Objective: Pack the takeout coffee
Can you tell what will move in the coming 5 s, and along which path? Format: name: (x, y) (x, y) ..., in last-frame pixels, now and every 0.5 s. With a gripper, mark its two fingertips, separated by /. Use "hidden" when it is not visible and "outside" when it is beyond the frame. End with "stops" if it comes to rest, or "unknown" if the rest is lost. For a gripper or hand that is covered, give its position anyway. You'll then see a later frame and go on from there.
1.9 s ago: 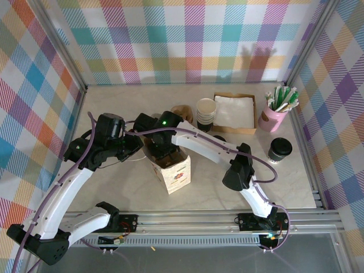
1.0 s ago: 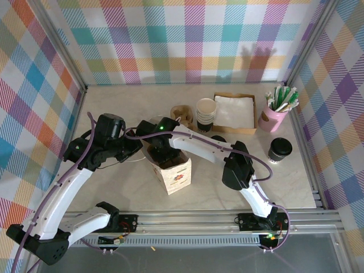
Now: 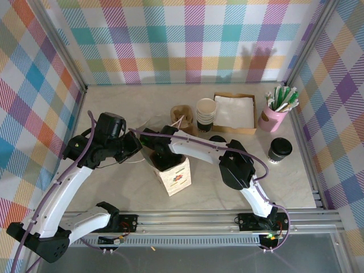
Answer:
brown pulp cup carrier: (166, 161) (167, 162) (167, 162) (166, 162) (166, 162) (165, 161) (163, 159) (165, 158) (161, 160) (157, 161) (156, 160)
robot's left gripper: (140, 147)/(140, 147) (139, 146)/(139, 146) (139, 146)/(139, 146) (138, 146)/(138, 146) (138, 148)/(138, 148) (136, 148)/(136, 148) (135, 146)/(135, 146) (135, 147)/(135, 147) (134, 146)/(134, 146) (131, 147)/(132, 147) (130, 145)/(136, 143)
robot's right gripper: (166, 166)/(172, 163) (168, 167)/(174, 164) (168, 168)/(174, 165) (167, 168)/(173, 165) (167, 169)/(175, 165) (164, 165)/(174, 160) (160, 160)/(171, 154) (156, 157)/(166, 152) (150, 152)/(161, 146) (144, 145)/(155, 140) (145, 130)/(156, 125)

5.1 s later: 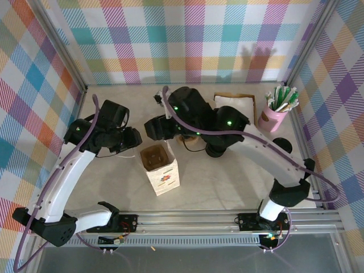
robot's left gripper: (129, 144)/(137, 141) (127, 143)/(137, 139) (126, 146)/(134, 143) (129, 148)/(133, 146) (126, 149)/(134, 145) (121, 144)/(128, 141) (122, 154)/(130, 151) (125, 156)/(133, 152) (130, 154)/(138, 150) (127, 149)/(136, 146) (130, 138)/(140, 136)
robot's right gripper: (147, 127)/(158, 122) (168, 119)/(179, 114) (179, 121)/(190, 116) (183, 120)/(195, 115) (187, 119)/(199, 115) (231, 140)/(246, 140) (241, 139)/(257, 141) (249, 124)/(268, 130) (245, 134)/(264, 141) (268, 130)/(288, 139) (276, 133)/(294, 142)

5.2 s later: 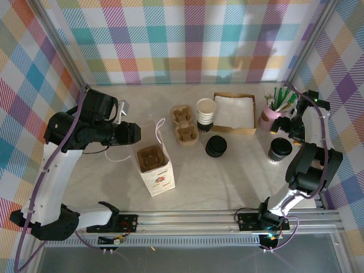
black lidded coffee cup: (279, 150) (279, 151) (278, 153) (278, 153) (277, 154) (265, 154) (247, 156) (243, 162) (239, 168) stops
robot's left gripper: (128, 136)/(138, 135) (125, 135)/(136, 134) (125, 135)/(136, 135) (125, 135)/(136, 135) (124, 136)/(134, 136) (122, 135)/(133, 135) stops
robot's right gripper: (275, 133)/(293, 142) (274, 135)/(291, 142) (274, 140)/(291, 147) (274, 143)/(291, 150) (275, 146)/(290, 151) (263, 147)/(277, 151) (233, 155)/(248, 155) (231, 163)/(246, 163) (232, 165)/(252, 167) (232, 163)/(251, 166) (232, 162)/(250, 165)

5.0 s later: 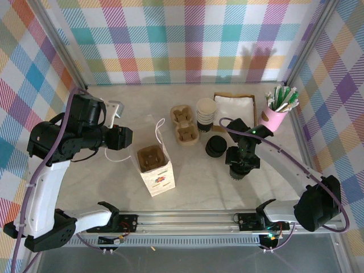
black lidded coffee cup: (239, 168) (239, 168) (239, 168) (239, 168) (239, 168) (239, 168) (239, 169) (239, 169) (239, 169) (240, 167) (241, 160)
robot's left gripper: (120, 134)/(130, 136) (120, 134)/(130, 136) (119, 134)/(130, 135) (119, 134)/(130, 135) (119, 134)/(130, 135) (119, 134)/(129, 136) (119, 134)/(129, 136) (118, 134)/(128, 136) (114, 138)/(125, 139) (111, 138)/(124, 139) (111, 141)/(123, 141)
robot's right gripper: (232, 162)/(250, 165) (231, 163)/(248, 165) (231, 163)/(249, 165) (231, 164)/(249, 165) (231, 164)/(249, 165) (233, 164)/(249, 166) (232, 163)/(250, 167) (232, 164)/(249, 167) (232, 164)/(249, 168) (234, 165)/(249, 168) (235, 152)/(251, 155)

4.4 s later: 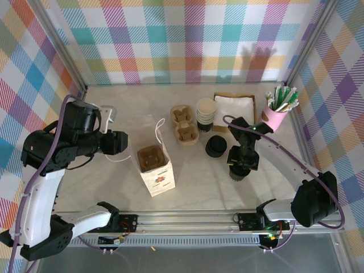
white paper bag: (152, 156) (152, 156) (152, 156) (152, 156) (152, 156) (151, 156) (146, 158) (141, 159) (140, 158) (139, 156) (141, 155)
brown pulp cup carrier: (152, 161) (152, 161) (152, 161) (152, 161) (152, 161) (152, 161) (146, 163) (140, 164) (140, 163) stops
black lidded coffee cup: (239, 169) (241, 161) (237, 155) (226, 152) (224, 155) (221, 153) (222, 153) (222, 151) (221, 146) (220, 141) (218, 135)
robot's left gripper: (112, 138)/(125, 139) (109, 139)/(122, 140) (120, 144)/(131, 144) (123, 147)/(133, 146) (126, 150)/(133, 149) (130, 150)/(130, 150) (129, 151)/(129, 151) (121, 151)/(131, 150) (115, 155)/(125, 154) (119, 159)/(120, 158) (119, 152)/(119, 152)
robot's right gripper: (233, 164)/(248, 168) (235, 154)/(251, 157) (233, 147)/(249, 149) (221, 146)/(237, 146) (218, 149)/(234, 148) (215, 147)/(231, 147) (216, 147)/(232, 146) (216, 147)/(231, 146) (215, 146)/(231, 144) (217, 141)/(233, 140) (213, 131)/(229, 129)

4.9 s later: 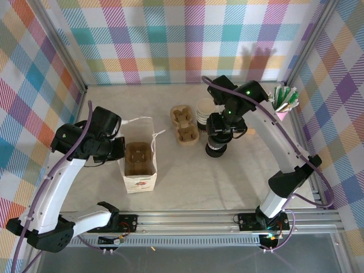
white paper bag: (138, 155) (150, 155) (162, 155) (173, 154) (177, 153) (179, 152) (173, 152) stops
brown pulp cup carrier: (139, 160) (150, 160) (161, 160) (171, 160) (176, 159) (177, 158) (172, 156) stops
black lidded coffee cup: (219, 136) (212, 128) (206, 119) (199, 113) (196, 114) (189, 112) (180, 121) (174, 127) (173, 129) (171, 138) (171, 144)
robot's left gripper: (118, 153)/(119, 153) (129, 147)/(129, 147) (142, 146)/(142, 146) (156, 148)/(156, 148) (160, 146)/(160, 146) (161, 146)/(161, 146) (153, 147)/(159, 145) (150, 147)/(157, 145) (138, 147)/(146, 145) (133, 148)/(141, 147) (141, 144)/(151, 142)
robot's right gripper: (214, 132)/(230, 131) (212, 128)/(228, 125) (208, 108)/(223, 107) (205, 109)/(218, 109) (202, 110)/(215, 111) (194, 107)/(207, 110) (181, 117)/(195, 117) (172, 124)/(188, 122) (169, 129)/(184, 124) (166, 138)/(181, 132) (165, 143)/(180, 138)

